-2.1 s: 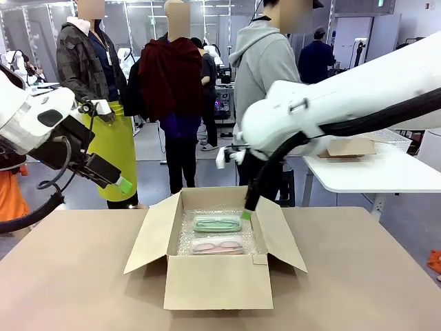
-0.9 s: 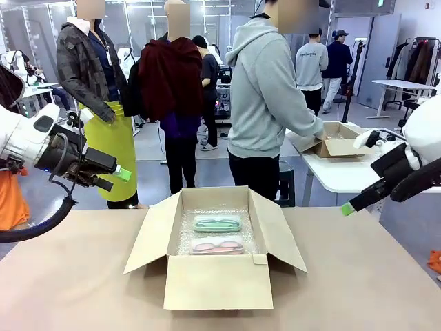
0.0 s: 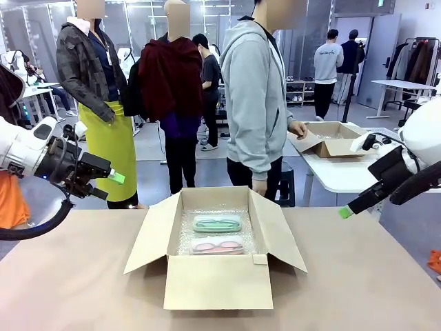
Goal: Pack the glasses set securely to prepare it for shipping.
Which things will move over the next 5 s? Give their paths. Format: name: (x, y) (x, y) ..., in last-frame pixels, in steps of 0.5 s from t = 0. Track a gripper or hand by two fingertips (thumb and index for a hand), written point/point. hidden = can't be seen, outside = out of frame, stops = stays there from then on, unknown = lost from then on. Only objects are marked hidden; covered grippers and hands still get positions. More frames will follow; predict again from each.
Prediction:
cardboard box with glasses cases: (216, 243) (216, 243) (216, 243) (216, 243) (216, 243) (217, 242) (217, 242) (216, 242) (216, 242) (214, 243) (183, 247)
green glasses case: (217, 223) (217, 223) (217, 223) (217, 223) (217, 223) (217, 223) (218, 223) (218, 223) (218, 223) (217, 223) (192, 226)
pink glasses case: (217, 246) (217, 246) (217, 246) (217, 246) (217, 246) (217, 246) (218, 246) (218, 246) (218, 246) (217, 247) (187, 251)
hand on the left: (265, 190)/(260, 198) (291, 172)/(286, 180) (316, 152)/(312, 159) (322, 143)/(318, 150) (321, 139)/(317, 148) (320, 139)/(316, 149) (319, 139)/(316, 150) (317, 139)/(314, 150) (315, 139)/(312, 150) stops
hand on the right: (301, 134)/(306, 135) (302, 128)/(307, 128) (308, 119)/(314, 117) (311, 125)/(318, 125) (312, 127)/(318, 128) (311, 127)/(318, 129) (311, 127)/(317, 129) (310, 127)/(315, 128) stops
robot's left gripper: (123, 182)/(109, 196) (120, 194)/(107, 214) (127, 212)/(117, 235) (138, 215)/(130, 239) (142, 220)/(134, 243) (147, 222)/(142, 241) (143, 223)/(142, 229) (141, 222)/(141, 223) (141, 222)/(141, 222) (141, 221)/(141, 222) (111, 219)/(111, 220)

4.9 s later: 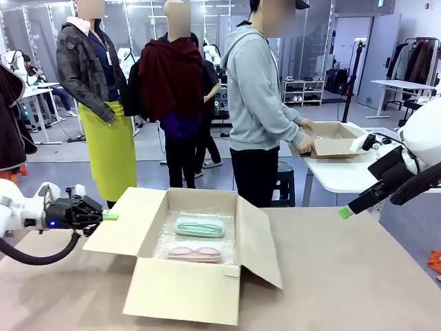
cardboard box with glasses cases: (192, 248) (151, 241) (101, 243) (90, 243) (86, 243) stops
cardboard box with bubble wrap: (329, 141) (327, 140) (320, 143) (319, 131) (317, 139) (276, 174) (219, 214) (212, 237) stops
green glasses case: (199, 228) (163, 222) (118, 223) (109, 223) stops
pink glasses case: (194, 252) (158, 244) (109, 247) (99, 246) (94, 246) stops
hand on the left: (314, 139)/(311, 150) (311, 141)/(308, 152) (300, 146)/(298, 155) (293, 133)/(290, 142) (263, 137)/(265, 153) (218, 136)/(214, 153) (187, 165)/(180, 165) (175, 188)/(170, 190) (187, 188)/(181, 193) (209, 187)/(204, 194) (253, 177)/(248, 185)
hand on the right: (308, 126)/(314, 128) (304, 126)/(309, 128) (300, 128)/(306, 129) (320, 117)/(326, 133) (324, 125)/(327, 138) (291, 153)/(295, 155) (249, 171)/(256, 173) (254, 188)/(260, 188) (275, 184)/(280, 185) (283, 176)/(285, 180) (279, 162)/(280, 166)
robot's left gripper: (118, 219)/(118, 219) (77, 218)/(77, 219) (26, 222)/(26, 223) (12, 225)/(12, 225) (11, 218)/(12, 231) (2, 208)/(4, 228) outside (18, 180)/(10, 191) (79, 203)/(59, 201) (94, 209)/(75, 200) (94, 209)/(75, 200)

